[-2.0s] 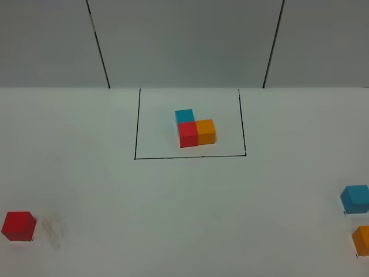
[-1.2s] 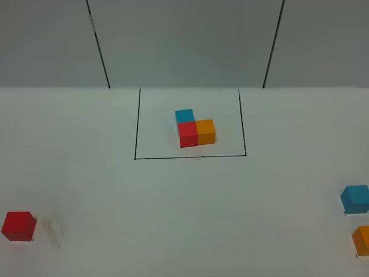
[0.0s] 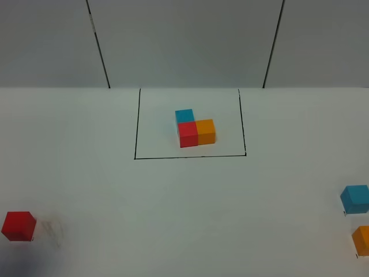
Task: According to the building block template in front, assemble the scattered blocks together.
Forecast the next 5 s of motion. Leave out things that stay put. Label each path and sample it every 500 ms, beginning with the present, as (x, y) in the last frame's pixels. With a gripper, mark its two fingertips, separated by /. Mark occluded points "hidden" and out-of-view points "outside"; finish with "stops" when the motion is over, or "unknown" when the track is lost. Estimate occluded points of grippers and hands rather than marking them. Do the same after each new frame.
red cube: (19, 226) (19, 226) (19, 226) (19, 226) (19, 226) (19, 226) (19, 226) (17, 226) (20, 201) (82, 194) (148, 214)
left gripper: outside outside (18, 204)/(0, 204) (25, 209)/(0, 209) (31, 220)/(0, 220) (37, 228)/(0, 228) (36, 231)/(1, 231) (30, 232)/(2, 232) (34, 207)/(4, 209) (83, 205)/(79, 183) (143, 229)/(146, 204)

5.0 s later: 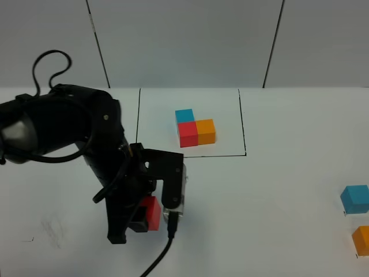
red cube: (147, 214) (156, 216) (166, 218) (170, 221) (171, 223) stops
left gripper: (142, 229)/(145, 204) (153, 230)/(156, 206) (165, 231)/(166, 208) (169, 235)/(170, 211) (171, 236)/(172, 213) (171, 238)/(172, 213) (167, 223)/(169, 198) (161, 195)/(166, 171) (155, 166)/(162, 144) outside outside

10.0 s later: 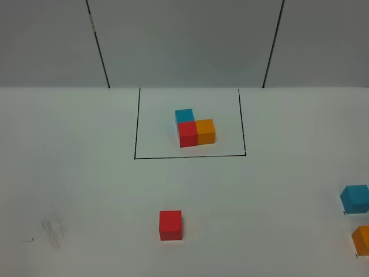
orange cube: (367, 241) (367, 241) (367, 241) (367, 241) (367, 241) (367, 241) (367, 241) (368, 241) (364, 243) (333, 229) (286, 195)
right gripper: outside outside (365, 230)/(368, 230) (358, 224)/(368, 224) (353, 233)/(368, 233) (349, 240)/(368, 240) (354, 242)/(368, 242) (359, 243)/(368, 243) (360, 246)/(365, 243) (328, 237)/(338, 219) (285, 207)/(287, 185)

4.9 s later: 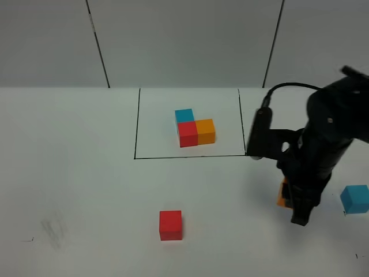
orange cube: (291, 194) (258, 202) (224, 211) (203, 212) (198, 210) (195, 215) (194, 218) (194, 222) (192, 224) (193, 221) (198, 220)
right gripper: (290, 205)/(293, 184) (257, 214)/(259, 192) (225, 222)/(224, 200) (204, 224)/(203, 202) (199, 222)/(198, 199) (196, 226)/(195, 204) (195, 229)/(194, 207) (194, 233)/(194, 211) (191, 235)/(192, 213) (193, 232)/(194, 210) (199, 231)/(197, 209)

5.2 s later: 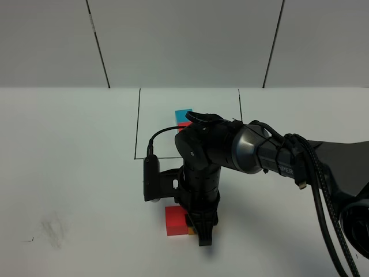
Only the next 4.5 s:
right gripper: (199, 231)/(198, 209) (200, 235)/(199, 209) (195, 234)/(198, 203) (226, 187)/(216, 162) (287, 166)/(282, 148) (334, 171)/(346, 161) (348, 180)/(368, 173) (344, 192)/(368, 186) (340, 199)/(368, 193) (338, 206)/(368, 200)

